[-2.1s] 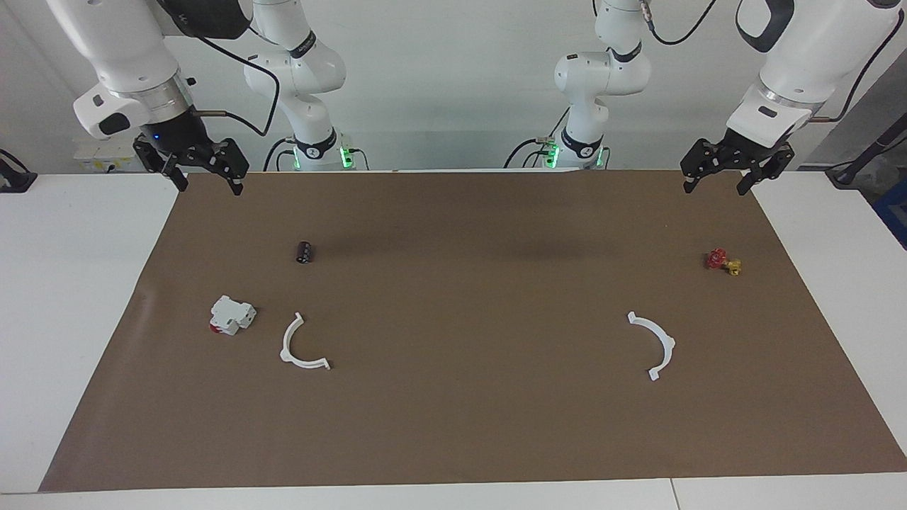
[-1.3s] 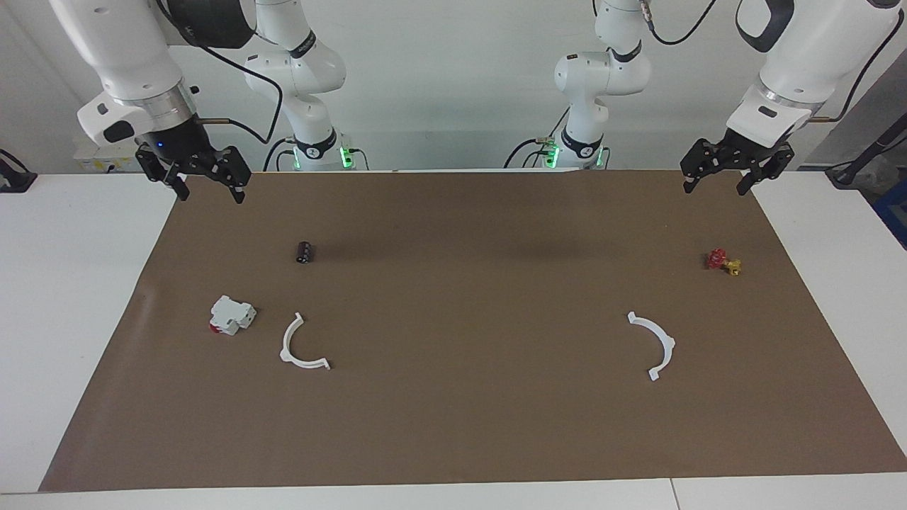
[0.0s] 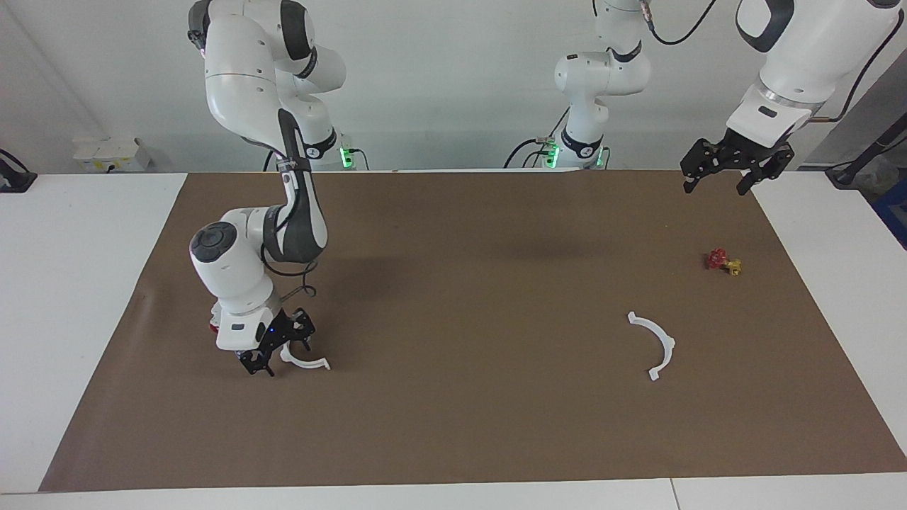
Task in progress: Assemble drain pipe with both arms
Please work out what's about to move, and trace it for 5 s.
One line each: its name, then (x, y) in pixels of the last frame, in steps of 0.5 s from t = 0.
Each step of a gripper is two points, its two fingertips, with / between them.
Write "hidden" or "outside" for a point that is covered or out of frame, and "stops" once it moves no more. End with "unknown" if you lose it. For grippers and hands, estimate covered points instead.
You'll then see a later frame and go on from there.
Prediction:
white half-ring pipe clamp: (298, 346) (298, 346) (308, 344) (353, 326) (415, 302) (447, 294) (458, 295) stops
robot's right gripper: (271, 373)/(304, 350) (275, 369)/(303, 349) (287, 362)/(295, 356) (336, 332)/(345, 329) (402, 302)/(411, 301) (436, 297)/(444, 296) (442, 301)/(450, 299) (434, 302)/(458, 298) (365, 286)/(409, 285) (278, 240)/(326, 245) (214, 190)/(265, 195)

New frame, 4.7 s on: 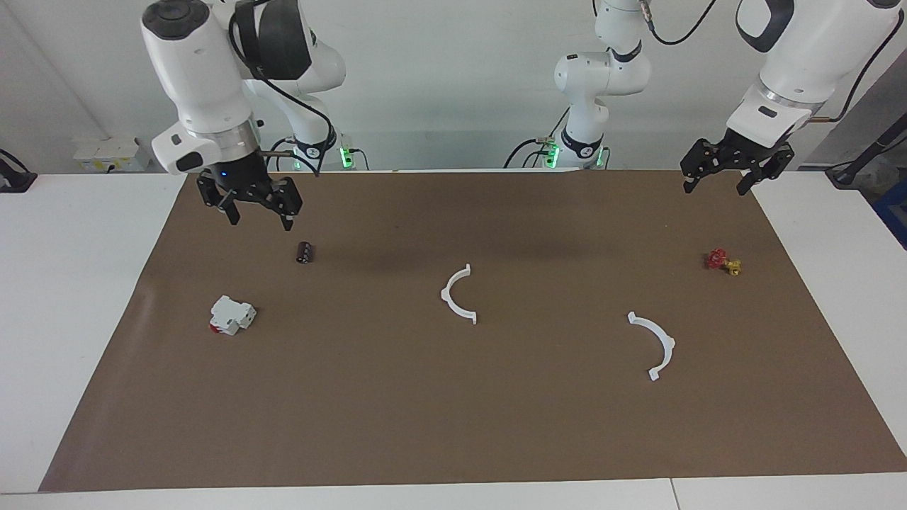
robot's right gripper: (238, 221)/(287, 226) (217, 184)/(268, 189) (219, 185)/(270, 189) (224, 185)/(274, 188) (209, 183)/(258, 188) (210, 182)/(259, 187) (208, 174)/(258, 179) stops

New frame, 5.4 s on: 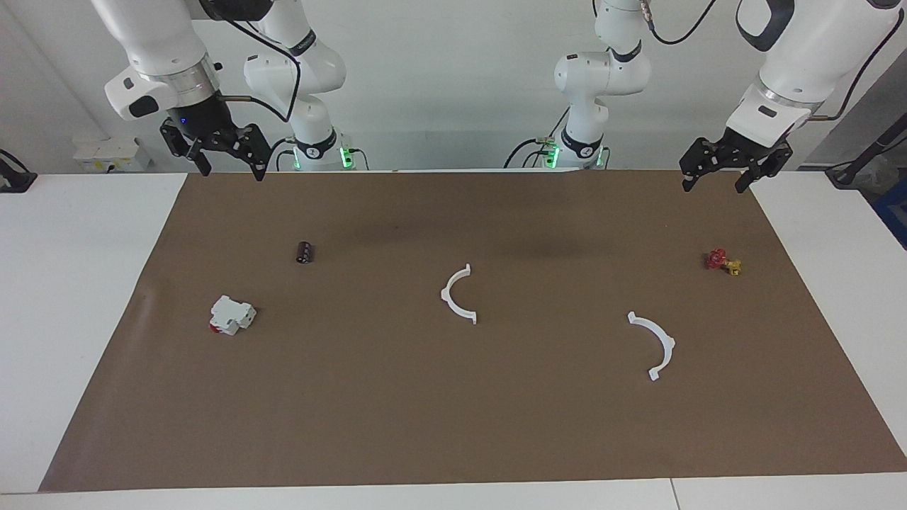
white half-ring pipe clamp: (656, 343) (656, 343) (656, 343) (656, 343) (656, 343) (656, 343) (652, 342) (628, 337) (571, 324) (523, 307) (506, 301)
robot's left gripper: (691, 187)/(740, 187) (697, 226)/(746, 225) (689, 278)/(735, 276) (672, 327)/(714, 325) (669, 350)/(705, 347) (660, 348)/(692, 345) (661, 340)/(669, 339) (641, 338)/(649, 337) (572, 324)/(581, 323) (528, 303)/(536, 302) (511, 301)/(519, 299)

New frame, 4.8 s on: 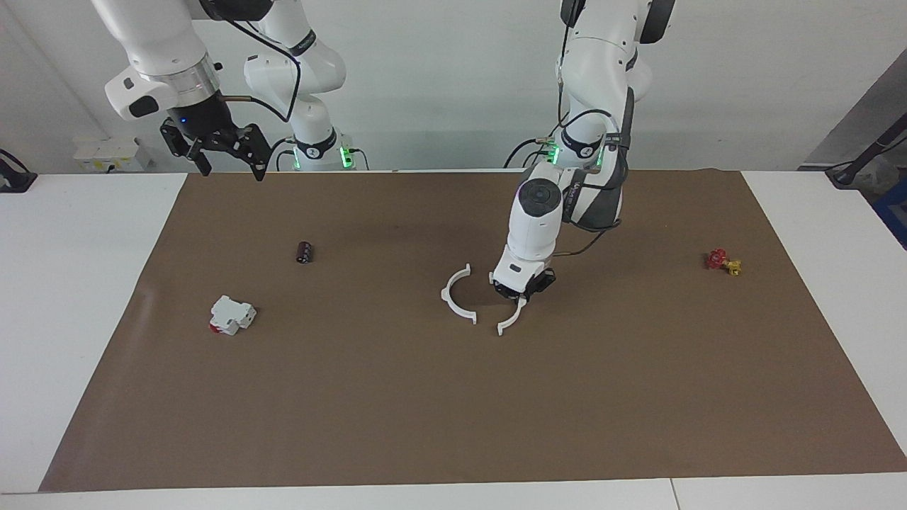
white half-ring pipe clamp: (510, 302) (498, 298) (492, 296) (489, 294) stops
robot's left gripper: (517, 301)/(525, 299) (505, 299)/(513, 297) (500, 296)/(508, 295) (498, 294)/(506, 293) stops

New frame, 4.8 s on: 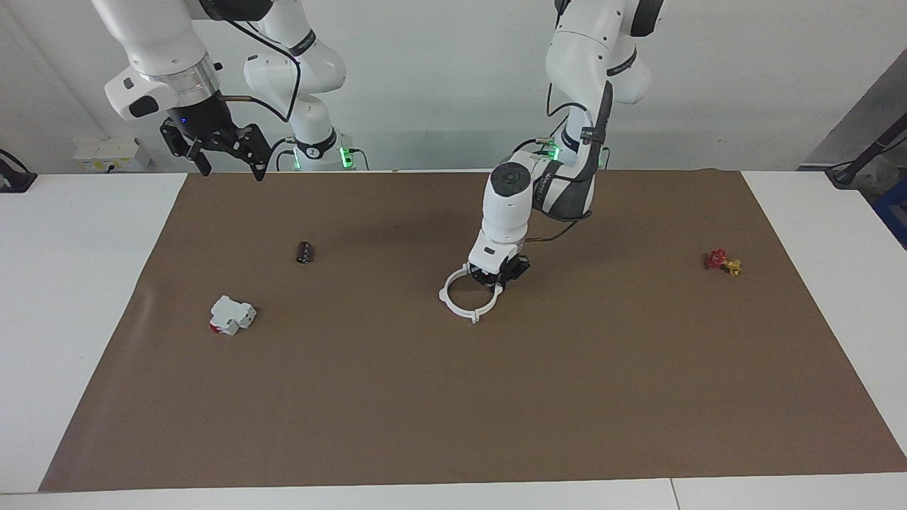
robot's left gripper: (493, 289)/(501, 288) (493, 292)/(500, 290) (493, 291)/(500, 290) (492, 291)/(501, 290) (481, 291)/(510, 286) (510, 275)/(548, 272) (577, 259)/(619, 261) (663, 234)/(708, 236) (710, 206)/(760, 207) (688, 190)/(737, 192) (685, 188)/(734, 191)

